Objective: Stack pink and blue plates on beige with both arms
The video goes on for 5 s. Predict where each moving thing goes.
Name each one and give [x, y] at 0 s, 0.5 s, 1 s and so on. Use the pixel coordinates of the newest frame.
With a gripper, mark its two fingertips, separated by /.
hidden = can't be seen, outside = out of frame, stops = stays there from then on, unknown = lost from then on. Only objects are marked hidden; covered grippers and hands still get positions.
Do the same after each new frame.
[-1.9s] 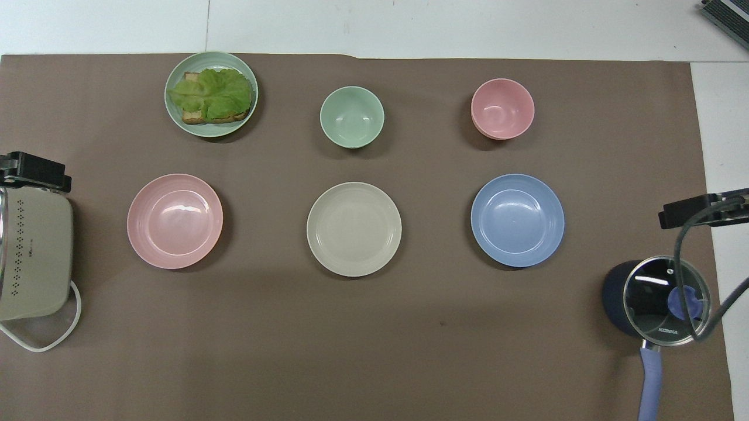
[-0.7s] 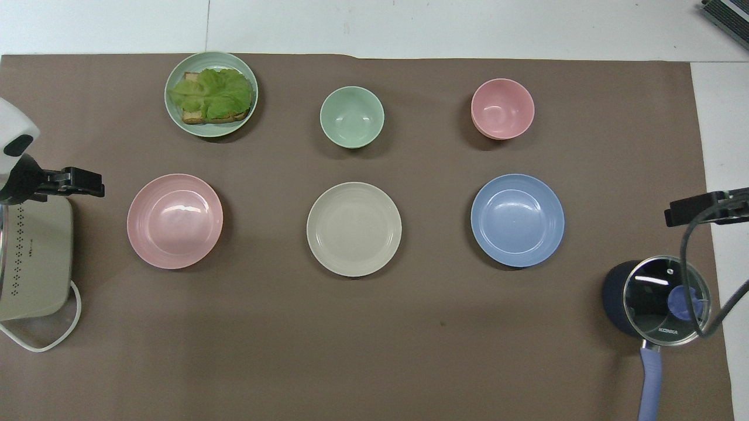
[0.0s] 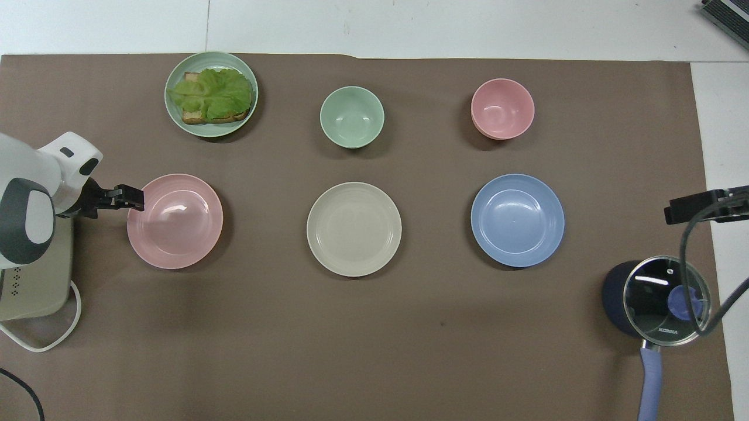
pink plate: [176, 221] [176, 221] [176, 221] [178, 221] [219, 208] [264, 201] [313, 210] [335, 213] [343, 220] [353, 228] [353, 228]
left gripper: [144, 205]/[142, 198] [150, 215]/[148, 208] [146, 227]/[144, 219] [139, 224]/[139, 218] [173, 219]/[172, 212] [216, 215]/[214, 208] [272, 214]/[272, 209] [300, 215]/[300, 210] [312, 222]/[312, 217] [323, 230]/[321, 223] [309, 212]/[306, 206]
right gripper: [665, 215]/[671, 210] [665, 215]/[671, 210] [665, 214]/[671, 209] [664, 214]/[670, 209] [664, 215]/[669, 210] [663, 215]/[669, 210] [663, 215]/[669, 210] [662, 216]/[668, 210] [663, 216]/[669, 211] [664, 217]/[670, 212] [630, 213]/[634, 208]

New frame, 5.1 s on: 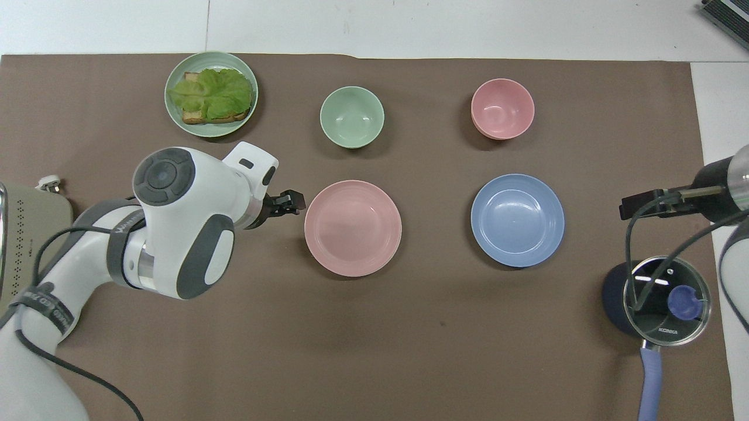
blue plate: [517, 220] [517, 220] [517, 220] [517, 220] [517, 220] [517, 219] [522, 222] [500, 222] [428, 217] [373, 217] [353, 220]
left gripper: [304, 206]/[301, 200] [255, 186]/[254, 179] [121, 174]/[117, 163] [81, 174]/[74, 163] stops
right gripper: [619, 212]/[623, 207] [599, 215]/[601, 210] [560, 222]/[562, 216] [541, 228]/[542, 221] [539, 229]/[540, 223] [547, 223]/[549, 218] [564, 217]/[565, 213] [544, 217]/[545, 212] [468, 215]/[469, 211] [407, 218]/[408, 213] [383, 220]/[384, 215]

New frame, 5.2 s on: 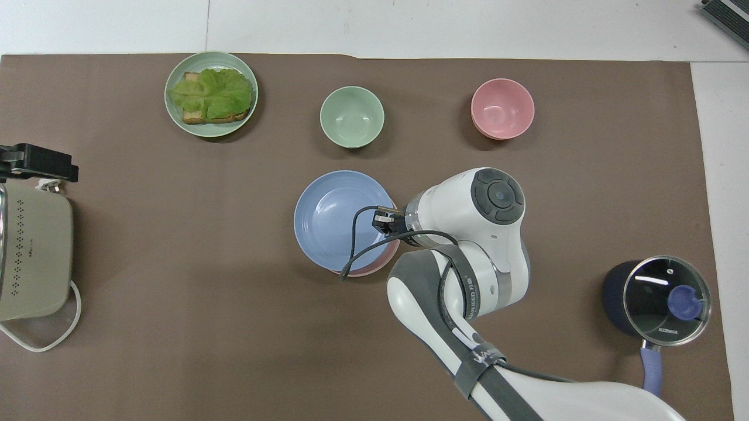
right gripper: [373, 221]/[374, 216] [375, 225]/[376, 220] [377, 226]/[378, 218] [417, 195]/[419, 189] [451, 185]/[453, 181] [528, 201]/[529, 195] [584, 215]/[586, 209] [607, 209]/[611, 203] [634, 203]/[639, 197] [656, 204]/[662, 199] [659, 212]/[665, 207]

